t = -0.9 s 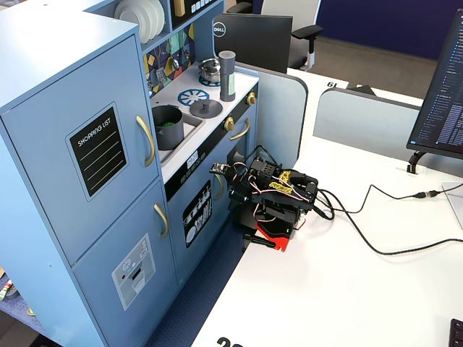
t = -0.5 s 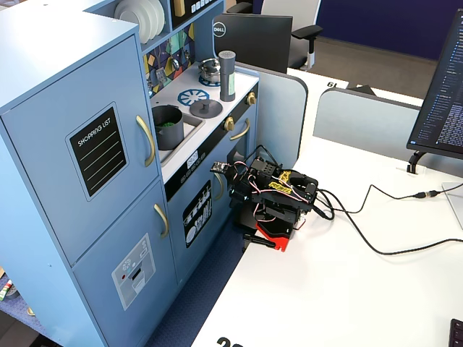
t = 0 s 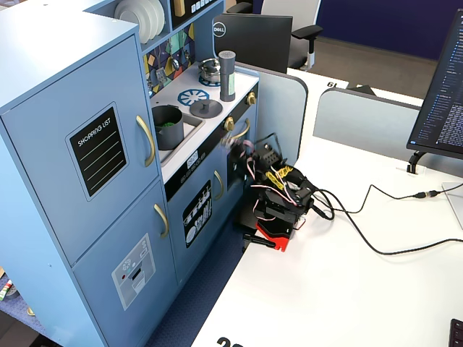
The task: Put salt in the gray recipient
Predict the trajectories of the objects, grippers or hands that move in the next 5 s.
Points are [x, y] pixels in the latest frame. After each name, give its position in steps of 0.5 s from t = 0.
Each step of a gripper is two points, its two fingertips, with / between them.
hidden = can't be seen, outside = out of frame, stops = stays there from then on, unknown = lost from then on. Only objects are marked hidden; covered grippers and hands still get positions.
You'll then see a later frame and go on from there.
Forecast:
gray salt shaker: [227, 76] [227, 76] [227, 76] [227, 76] [227, 76] [223, 75] [216, 67] [193, 78] [166, 94] [155, 98] [151, 91]
black robot gripper: [234, 178]/[237, 176] [228, 126]/[232, 124] [219, 102]/[234, 100] [211, 86]/[234, 81] [205, 77]/[231, 72] [203, 70]/[224, 68] [202, 60]/[217, 64] [185, 65]/[194, 79] [161, 81]/[163, 102] [148, 83]/[150, 106] [145, 76]/[148, 100]

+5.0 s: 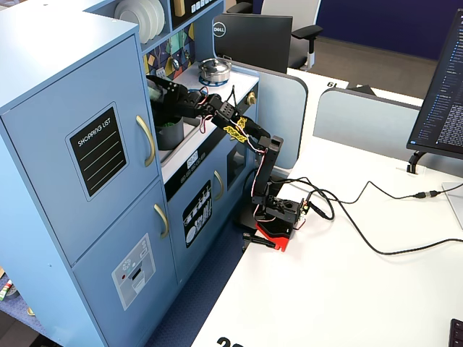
gray salt shaker: [151, 91] [151, 102] [152, 99] [173, 77] [207, 54] [228, 55] [229, 64] [230, 72] stops
black robot gripper: [145, 76]/[148, 100] [145, 88]/[148, 111] [146, 86]/[148, 109] [166, 67]/[173, 82] [198, 48]/[210, 52] [217, 50]/[231, 49] [217, 59]/[233, 58] [218, 68]/[234, 67] [222, 91]/[235, 90] [230, 124]/[236, 122] [223, 184]/[227, 182]

